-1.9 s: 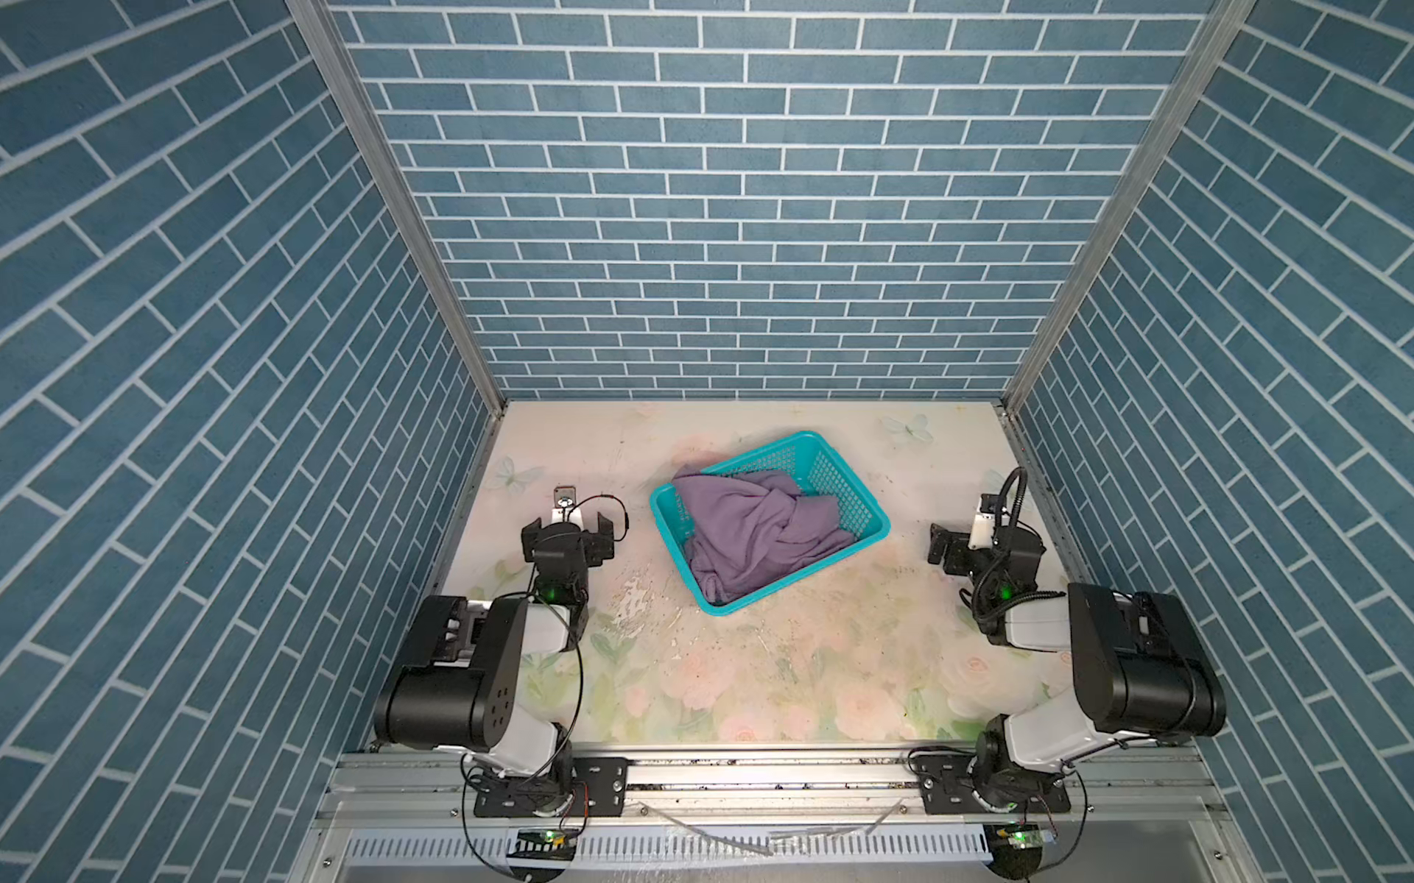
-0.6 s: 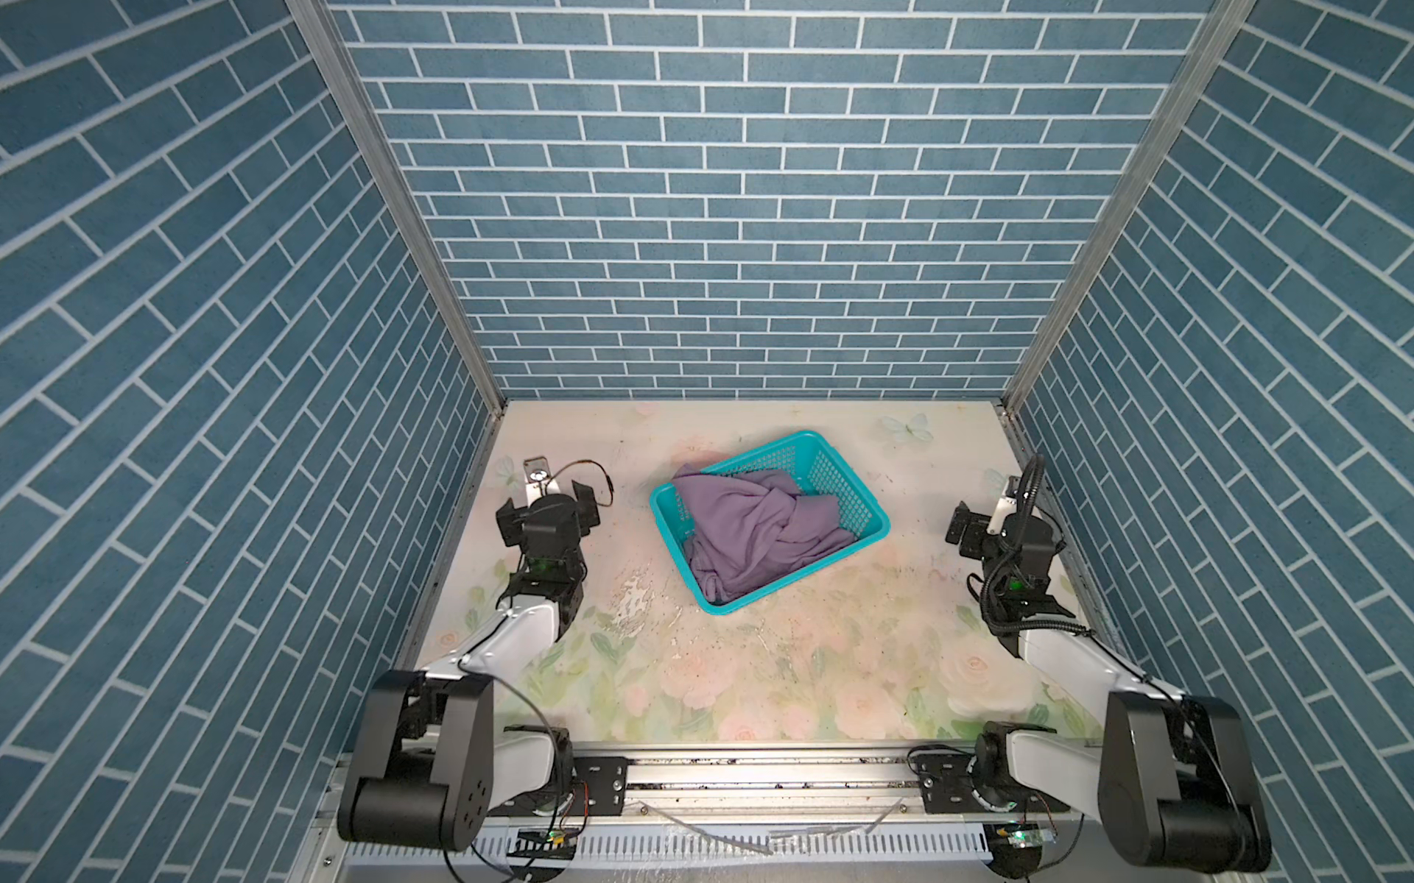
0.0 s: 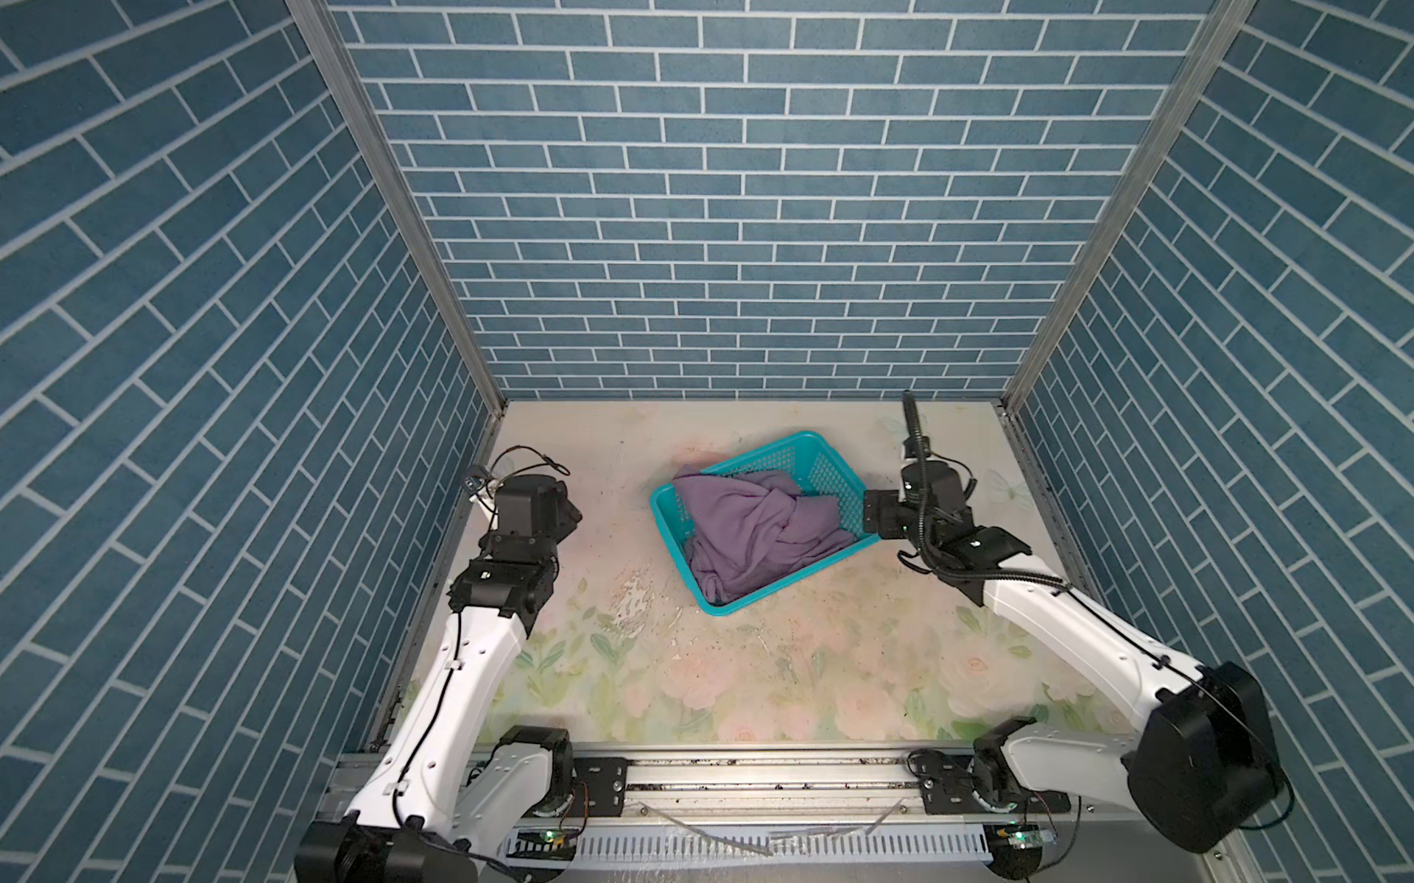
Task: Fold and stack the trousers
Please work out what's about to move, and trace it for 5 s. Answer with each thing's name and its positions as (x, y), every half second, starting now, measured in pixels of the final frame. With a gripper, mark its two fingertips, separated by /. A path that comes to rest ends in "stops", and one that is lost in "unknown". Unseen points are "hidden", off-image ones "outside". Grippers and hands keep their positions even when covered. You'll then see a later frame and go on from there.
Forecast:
purple trousers: (753, 530) (753, 530) (794, 487) (831, 432) (695, 531) (683, 589) (683, 589) (683, 589) (687, 578) (681, 596) (681, 596)
teal plastic basket: (771, 519) (771, 519) (805, 496) (853, 466) stops
robot's left gripper: (514, 526)/(553, 494) (621, 580)/(655, 559) (704, 541)/(734, 530) (712, 487)/(763, 475) (534, 517)/(589, 482) (569, 526)/(622, 498) (637, 520)/(685, 501) (626, 518)/(676, 500) (599, 521)/(653, 501) (563, 546)/(619, 520) (575, 548)/(629, 522)
robot's right gripper: (868, 496)/(923, 494) (761, 508)/(807, 494) (806, 425)/(808, 425) (810, 299)/(813, 298) (677, 417)/(681, 415) (803, 483)/(836, 477) (826, 481)/(856, 482) (810, 475)/(814, 477) (749, 406)/(750, 406) (734, 499)/(760, 486) (796, 518)/(825, 501)

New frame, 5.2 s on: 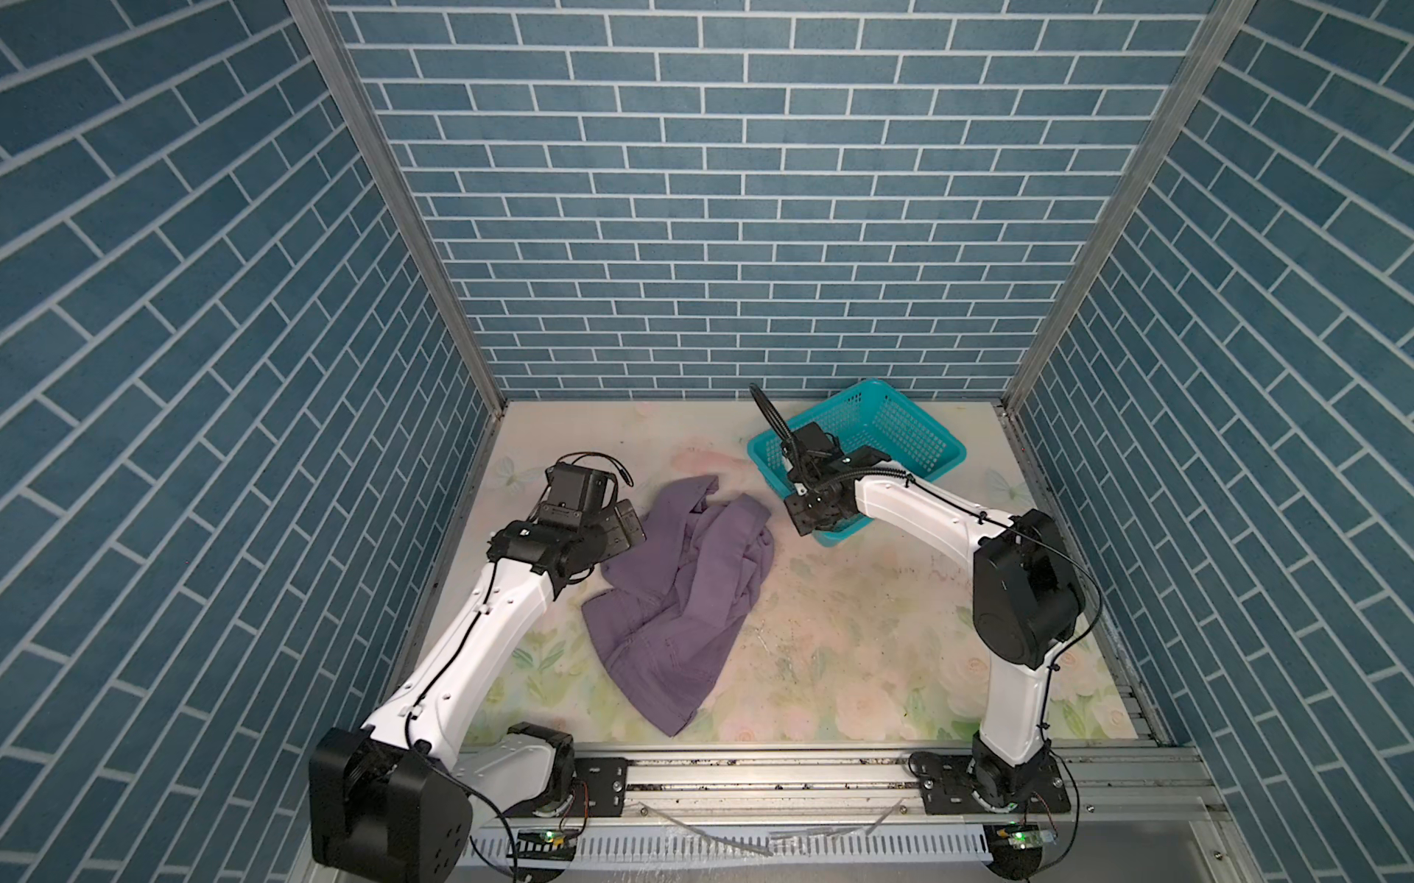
purple trousers: (681, 596) (681, 596) (681, 596) (681, 596) (681, 596) (681, 596) (700, 592) (736, 581) stops
teal plastic basket: (857, 461) (908, 454) (977, 461) (952, 435) stops
robot's left gripper: (579, 550)/(633, 524) (586, 545)/(639, 522) (588, 546)/(641, 522) (596, 539)/(648, 516) (570, 551)/(625, 524) (559, 628)/(612, 600) (573, 637)/(613, 610) (592, 614)/(632, 589) (617, 578)/(649, 558) (646, 575)/(669, 560) (653, 543)/(654, 542)
robot's right gripper: (797, 519)/(820, 508) (835, 495)/(848, 493) (871, 470)/(880, 470) (864, 456)/(871, 454) (829, 455)/(867, 444) (693, 515)/(727, 496) (759, 552)/(769, 551) (777, 518)/(808, 512) (718, 497)/(740, 490) (686, 546)/(710, 540) (699, 520)/(699, 520)

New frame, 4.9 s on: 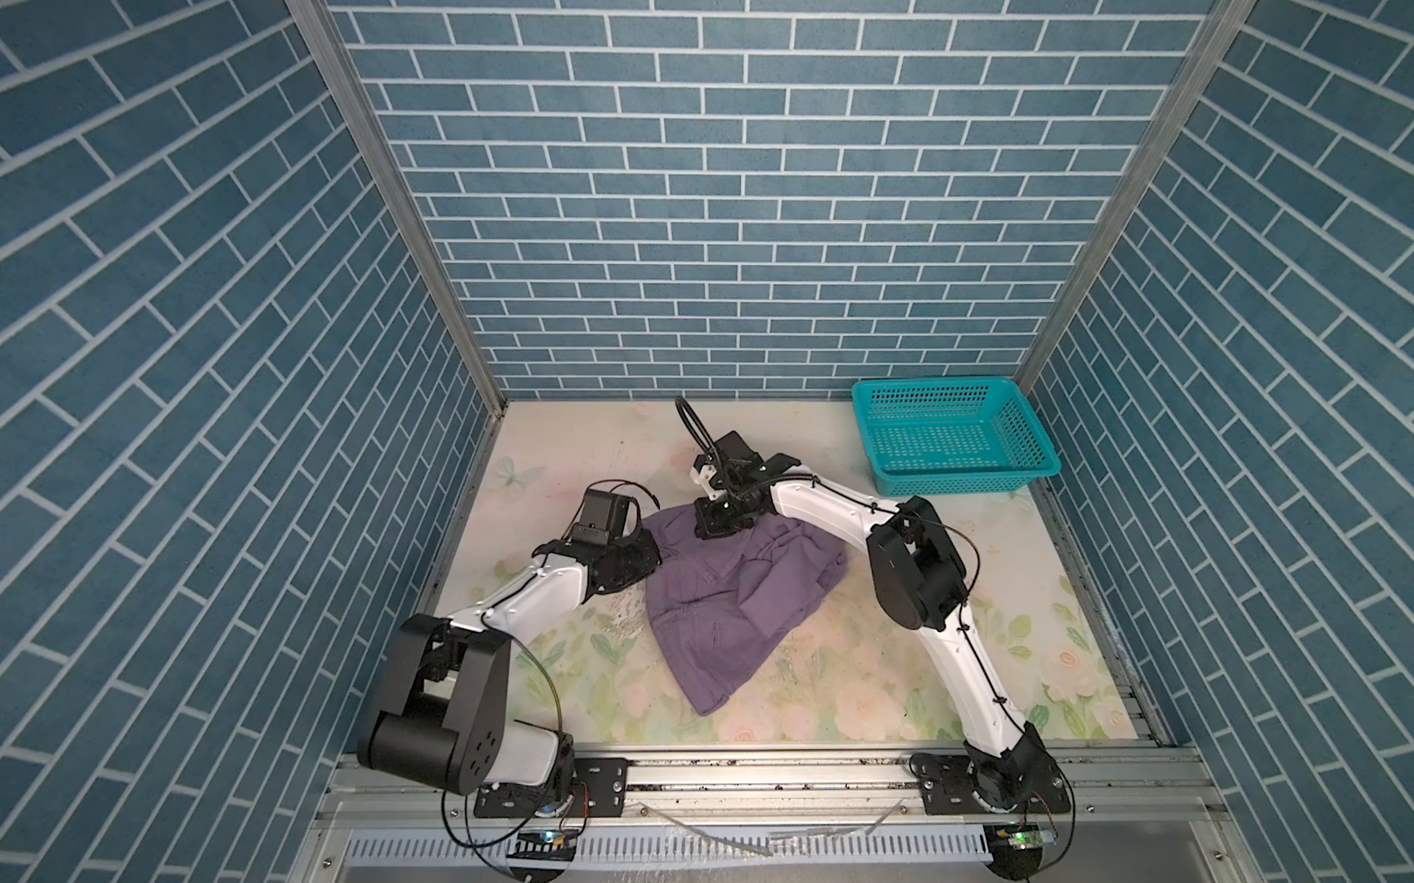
purple trousers: (736, 587) (691, 556) (681, 578) (689, 565) (720, 541) (737, 570) (727, 563) (722, 539) (726, 535) (734, 541) (742, 549)
robot's left gripper: (654, 559)/(655, 558) (626, 500)/(627, 499) (602, 572)/(603, 571) (608, 571)/(609, 570) (590, 516)/(591, 515) (539, 525)/(541, 524) (552, 473)/(554, 473) (593, 406)/(594, 406) (594, 400)/(594, 399) (571, 379)/(572, 379) (585, 564)/(586, 563)
robot's right gripper: (696, 531)/(696, 531) (687, 471)/(703, 465) (653, 545)/(681, 533) (676, 507)/(678, 507) (928, 392)/(931, 392) (974, 534)/(1009, 543) (845, 513)/(884, 511) (730, 508)/(760, 504) (743, 519)/(743, 519) (880, 369)/(880, 369) (865, 570)/(877, 570)

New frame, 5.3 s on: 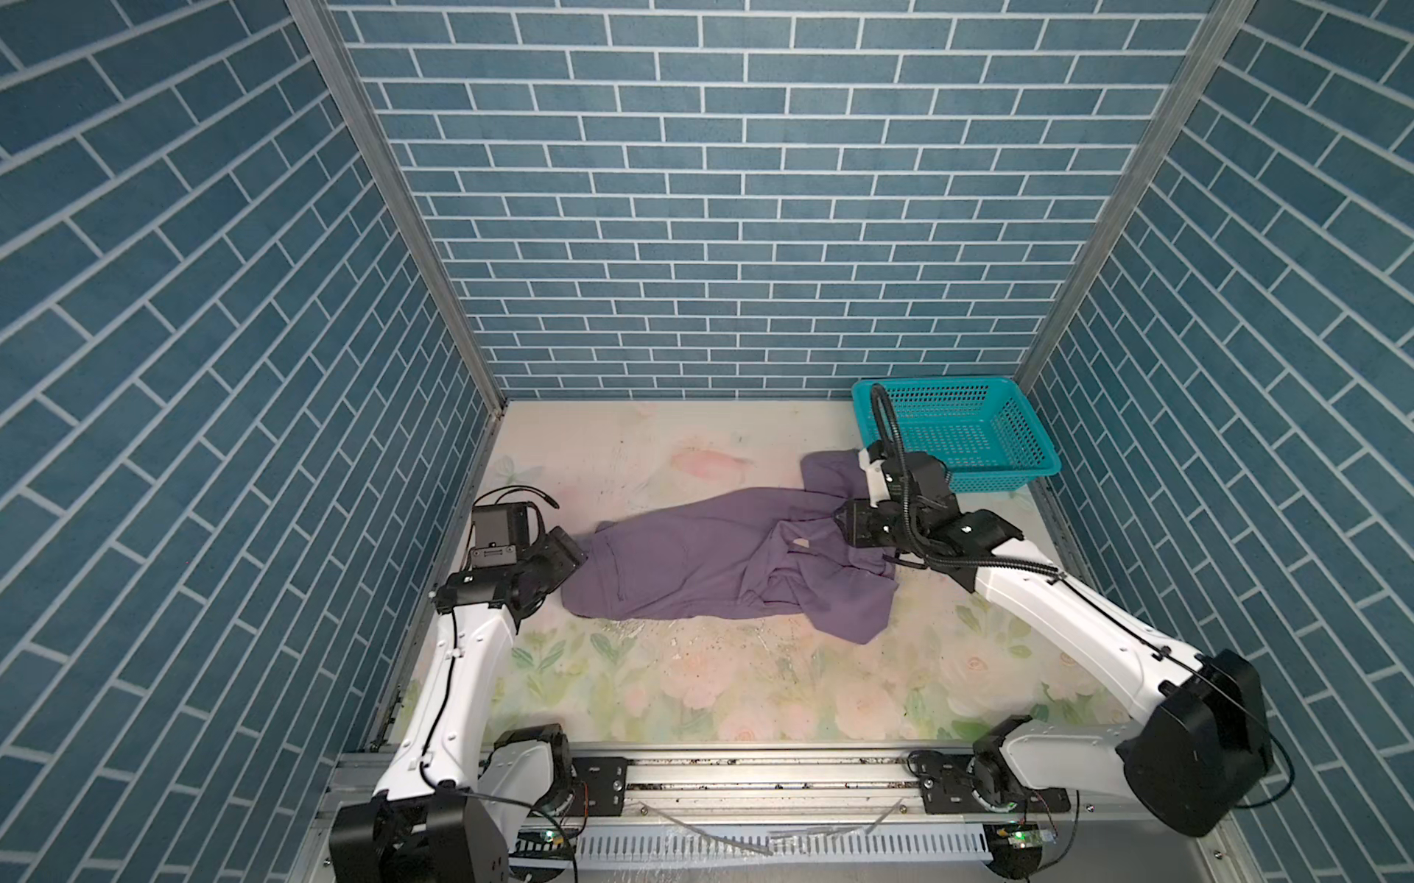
purple trousers: (747, 554) (742, 558) (742, 558) (738, 534) (733, 546) (726, 582) (716, 597) (715, 597) (701, 571) (689, 563) (691, 564)
robot's left gripper: (541, 583)/(577, 548) (508, 577)/(554, 533) (534, 570)/(571, 531) (568, 519)/(569, 518) (535, 529)/(537, 526) (504, 640)/(541, 589) (526, 610)/(564, 566) (558, 578)/(576, 561) (552, 516)/(553, 516) (502, 510)/(535, 478) (504, 509)/(548, 469)
robot's right gripper: (833, 516)/(856, 514) (743, 499)/(772, 487) (750, 498)/(774, 486) (762, 491)/(763, 490) (786, 501)/(786, 501) (796, 656)/(796, 656) (788, 670)/(788, 670) (805, 667)/(805, 667) (799, 640)/(800, 640) (739, 640)/(760, 630) (837, 556)/(869, 555)

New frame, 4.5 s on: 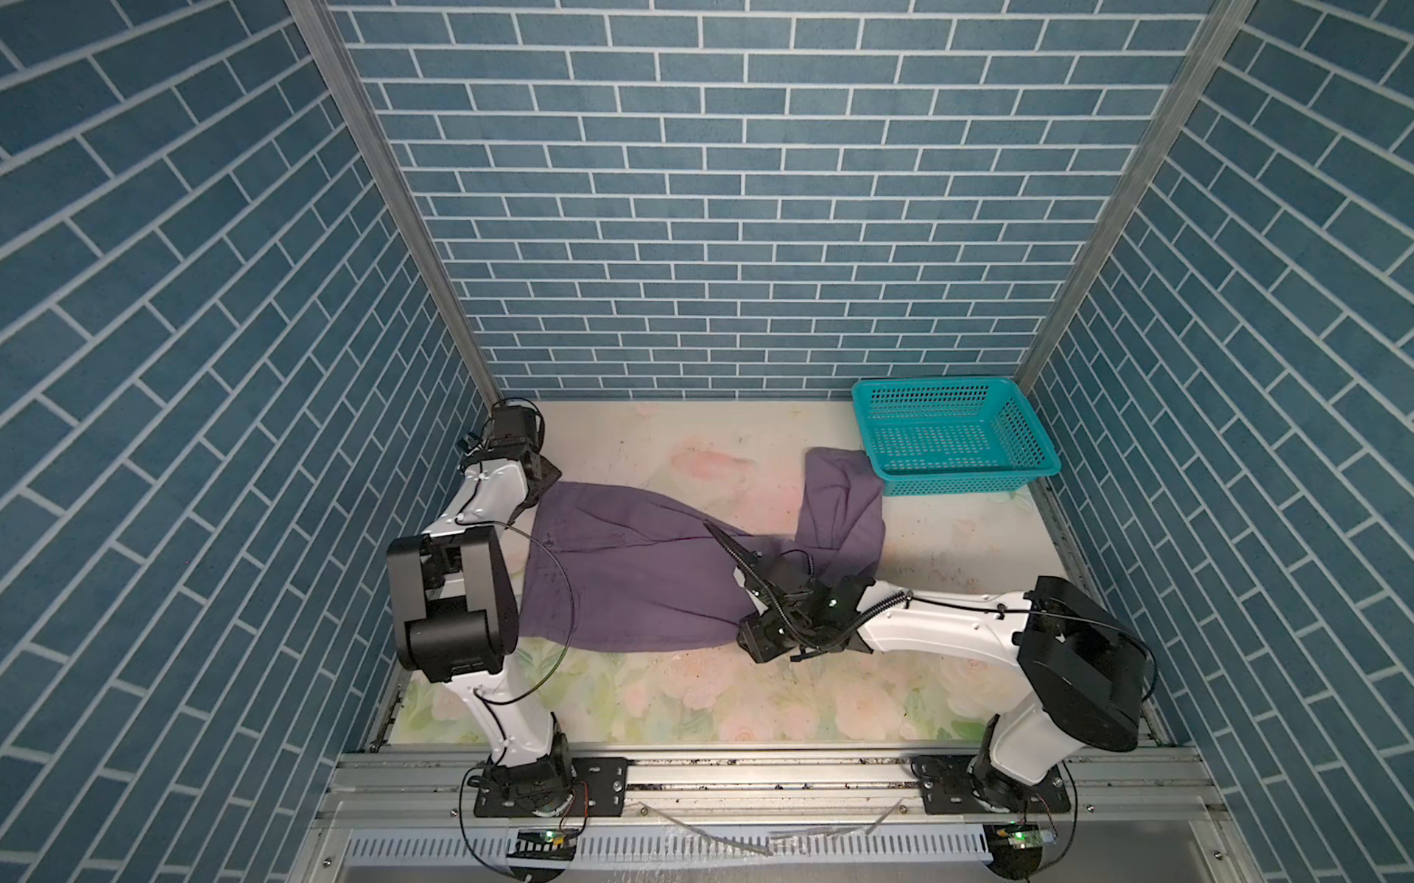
purple trousers: (689, 563) (691, 564) (693, 565) (697, 565) (706, 569) (722, 590) (729, 600) (729, 600) (729, 600) (733, 598) (747, 598)
robot's left gripper: (502, 510)/(535, 478) (504, 509)/(548, 469) (533, 607)/(581, 573) (537, 637)/(570, 608) (548, 610)/(551, 607) (520, 644)/(522, 641) stops
robot's right gripper: (739, 640)/(760, 630) (837, 556)/(869, 555) (870, 561)/(897, 569) (848, 511)/(869, 517) (871, 474)/(871, 474) (976, 607)/(977, 607) (970, 612)/(993, 627) (909, 564)/(933, 570) (912, 561)/(946, 572) (951, 559)/(951, 560) (1047, 599)/(1062, 614)

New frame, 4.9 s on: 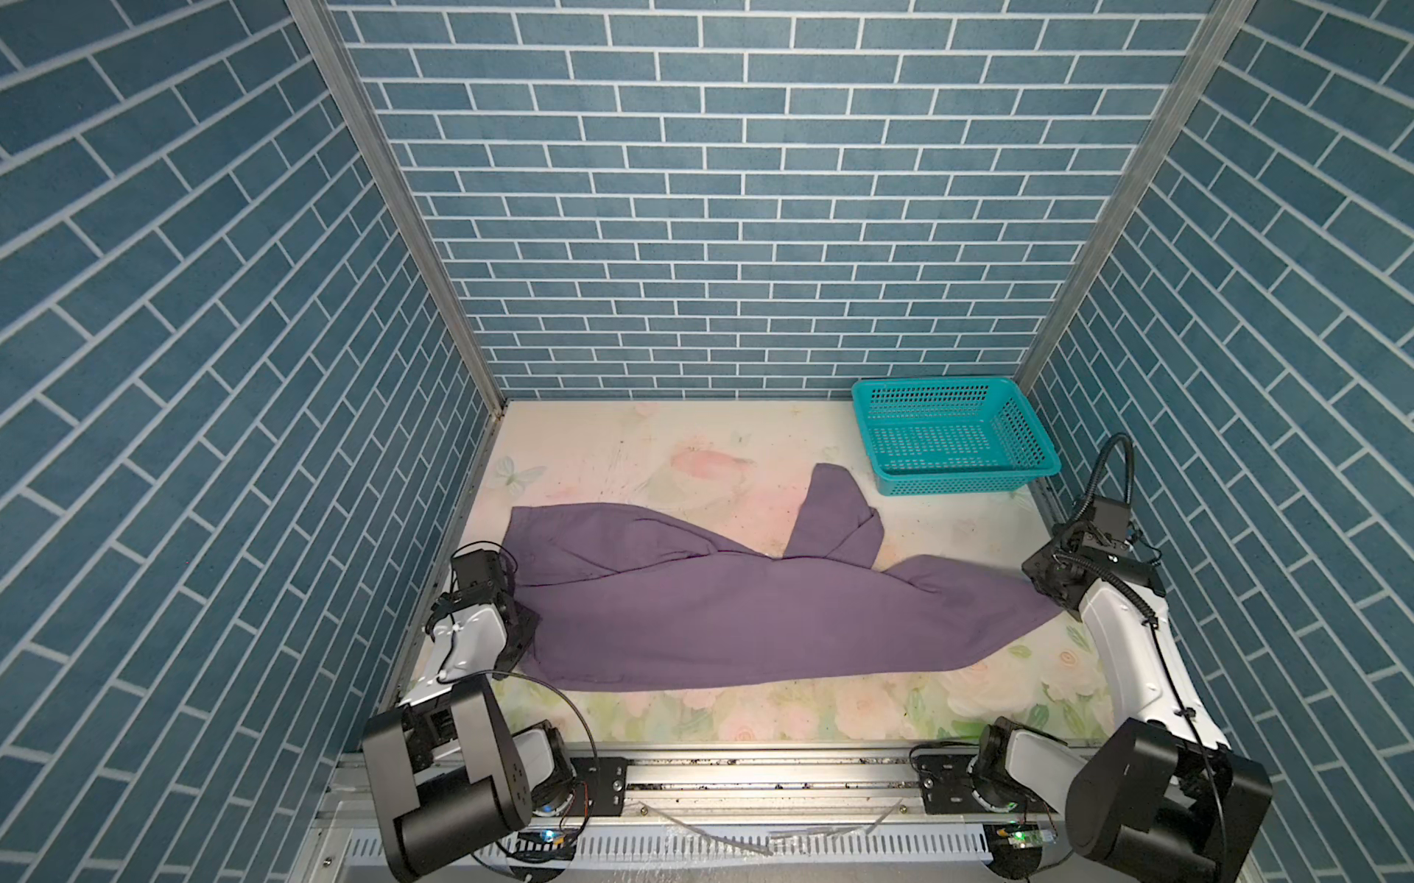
robot's left gripper: (514, 650)/(516, 646) (501, 623)/(534, 578) (569, 537)/(613, 512) (599, 539)/(645, 523) (629, 531)/(630, 531) (582, 530)/(582, 530) (588, 529)/(589, 529) (607, 499)/(607, 498) (597, 510)/(632, 496) (555, 552)/(607, 533) (548, 533)/(594, 516)
robot's right gripper: (1054, 580)/(1055, 582) (984, 537)/(1021, 559) (876, 526)/(906, 531) (856, 514)/(871, 516) (874, 476)/(875, 476) (980, 461)/(981, 462) (985, 505)/(985, 505) (980, 447)/(981, 448) (982, 436)/(982, 436) (987, 444)/(988, 444) (1015, 486)/(1016, 487)

